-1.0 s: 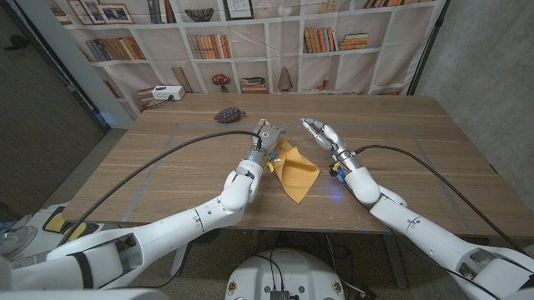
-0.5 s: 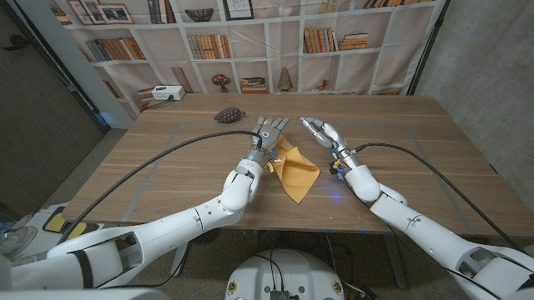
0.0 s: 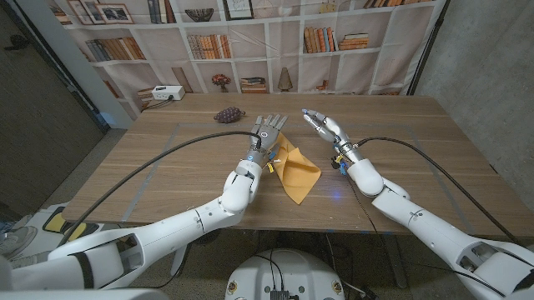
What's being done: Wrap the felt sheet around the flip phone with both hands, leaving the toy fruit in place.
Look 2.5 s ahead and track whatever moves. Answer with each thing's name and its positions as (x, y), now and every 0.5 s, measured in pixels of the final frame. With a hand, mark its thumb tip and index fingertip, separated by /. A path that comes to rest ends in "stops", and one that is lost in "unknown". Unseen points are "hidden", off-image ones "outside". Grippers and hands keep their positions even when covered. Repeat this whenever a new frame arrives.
left robot hand: (276, 143)/(287, 116) (277, 145)/(285, 116) (278, 146)/(283, 116) (277, 145)/(279, 114) (277, 144)/(275, 112) (278, 136)/(267, 107)
right robot hand: (305, 117)/(303, 110) (312, 112)/(309, 99) (317, 107)/(315, 89) (319, 104)/(318, 86) stops

